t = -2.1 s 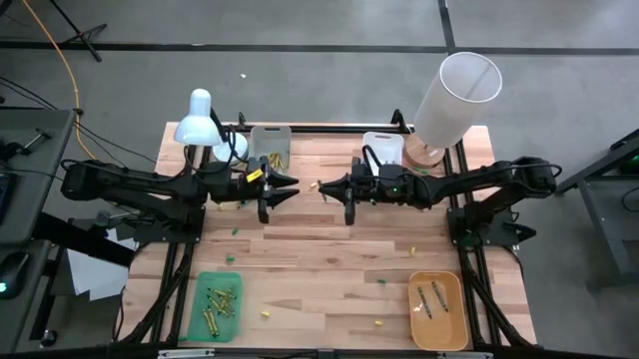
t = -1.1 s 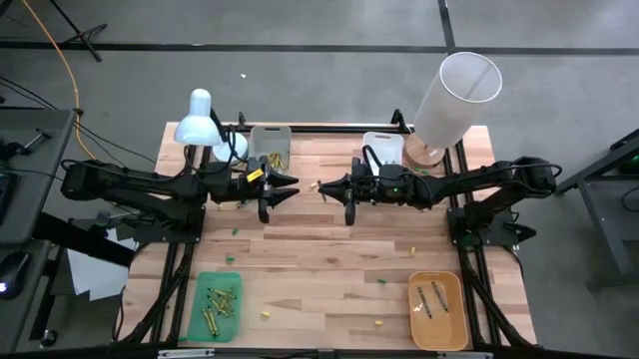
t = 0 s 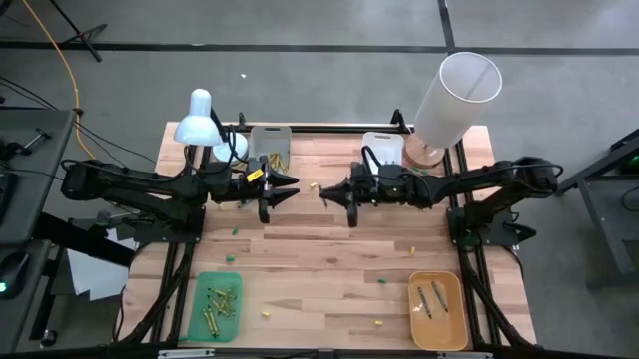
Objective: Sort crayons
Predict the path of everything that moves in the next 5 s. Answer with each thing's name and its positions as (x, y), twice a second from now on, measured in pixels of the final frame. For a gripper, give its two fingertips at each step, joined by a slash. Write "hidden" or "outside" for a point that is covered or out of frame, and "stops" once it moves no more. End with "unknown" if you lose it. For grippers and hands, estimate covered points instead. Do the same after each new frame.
dark grey-wrapped crayon: (323, 196) (378, 288) hidden hidden hidden hidden (436, 298) stops
robot's left gripper: (299, 182)/(300, 191) (299, 182)/(300, 191) (299, 182)/(300, 190) (299, 182)/(300, 190) (299, 182)/(300, 190) (299, 182)/(300, 190) (295, 187)/(294, 195) (293, 186)/(292, 194) (293, 182)/(293, 191) (254, 200)/(259, 206) (240, 206)/(246, 212)
robot's right gripper: (321, 195)/(321, 195) (380, 299)/(380, 299) (428, 308)/(428, 308) (431, 298)/(431, 298) (429, 297)/(430, 296) (427, 306)/(435, 301) (379, 222)/(385, 215) (327, 188)/(329, 177) (309, 197)/(311, 186) (313, 191)/(315, 181) (314, 188)/(317, 178)

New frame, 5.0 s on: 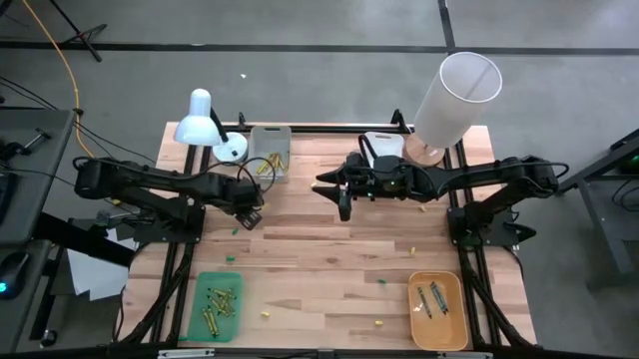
dark grey-wrapped crayon: hidden hidden hidden hidden hidden hidden (289, 166) (300, 171) (304, 172) stops
robot's left gripper: (240, 206)/(246, 212) (241, 205)/(246, 211) (242, 202)/(247, 208) (245, 206)/(249, 213) (247, 211)/(247, 212) (263, 214)/(263, 214) (290, 175)/(290, 175) (301, 182)/(301, 182) (305, 186)/(305, 186) stops
robot's right gripper: (314, 188)/(317, 178) (314, 188)/(317, 179) (315, 189)/(318, 180) (315, 190)/(319, 181) (316, 190)/(319, 181) (316, 191)/(319, 182) (307, 177)/(310, 168) (301, 173)/(304, 164) (299, 179)/(301, 170) stops

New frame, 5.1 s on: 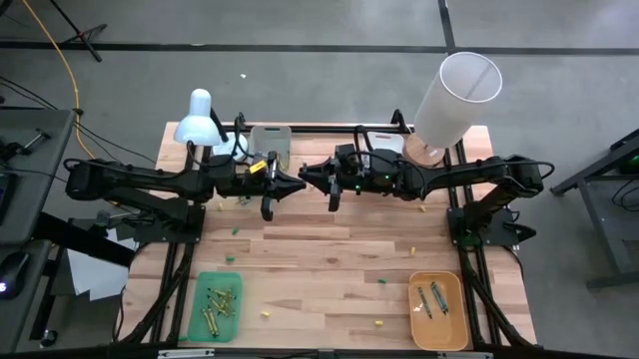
dark grey-wrapped crayon: (305, 174) (305, 174) (305, 173) (312, 174) (345, 194) (375, 251) hidden hidden hidden hidden hidden
robot's left gripper: (306, 184)/(306, 184) (306, 184)/(306, 184) (306, 184)/(306, 185) (303, 179)/(303, 182) (275, 170)/(278, 176) stops
robot's right gripper: (299, 175)/(300, 171) (299, 175)/(300, 170) (300, 174)/(300, 171) (304, 169)/(304, 168) (339, 185)/(339, 184) (379, 267)/(379, 267) (428, 307)/(428, 307) (433, 296)/(433, 296) (433, 295)/(433, 295) (430, 296)/(430, 296) (427, 300)/(433, 298)

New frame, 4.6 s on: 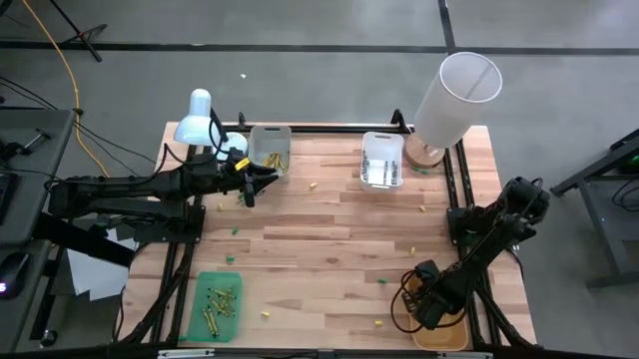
robot's left gripper: (276, 171)/(278, 177) (276, 171)/(278, 176) (276, 173)/(278, 179) (278, 173)/(279, 179) (279, 177)/(279, 184) (280, 177)/(281, 185) (250, 206)/(255, 211) (245, 204)/(249, 209) (247, 201)/(252, 206) stops
robot's right gripper: (429, 296)/(429, 296) (426, 303)/(434, 300) (392, 285)/(400, 278) (324, 216)/(329, 204) (290, 197)/(289, 187) (291, 194)/(291, 183) (314, 182)/(316, 172) stops

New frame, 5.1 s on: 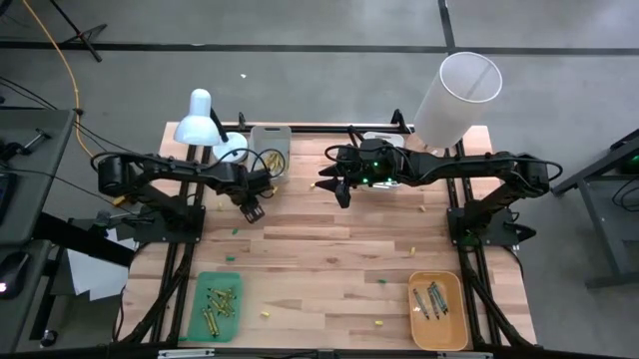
dark grey-wrapped crayon: (272, 168) hidden (286, 202) (296, 187) (313, 173) (315, 174) (332, 186) (353, 215) hidden hidden hidden
robot's left gripper: (245, 200)/(249, 205) (245, 207)/(246, 210) (262, 220)/(262, 220) (293, 189)/(293, 189) (313, 181)/(313, 181) (315, 181)/(315, 181) (310, 175)/(311, 179) (281, 161)/(284, 169) stops
robot's right gripper: (316, 184)/(319, 175) (316, 184)/(319, 175) (333, 203)/(335, 193) (319, 194)/(321, 185) (309, 174)/(311, 165) (309, 173)/(310, 170) (315, 166)/(315, 166) (347, 210)/(347, 209) (391, 289)/(391, 289) (429, 307)/(429, 307) (427, 300)/(427, 299)

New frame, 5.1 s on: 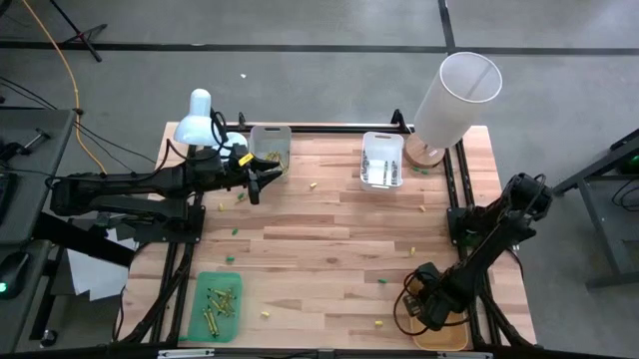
robot's left gripper: (279, 165)/(282, 172) (279, 165)/(282, 172) (278, 162)/(281, 169) (274, 163)/(276, 170) (276, 175)/(277, 183) (274, 177)/(277, 187) (247, 181)/(253, 187) (246, 198)/(251, 204) (245, 196)/(250, 203) (250, 212)/(251, 213) (279, 229)/(279, 229)
robot's right gripper: (427, 301)/(427, 300) (423, 305)/(431, 302) (425, 298)/(434, 291) (358, 237)/(364, 229) (312, 192)/(314, 180) (310, 199)/(312, 186) (311, 190)/(315, 178) (314, 193)/(319, 181) (315, 193)/(319, 182) (315, 193)/(320, 182) (320, 202)/(324, 190)

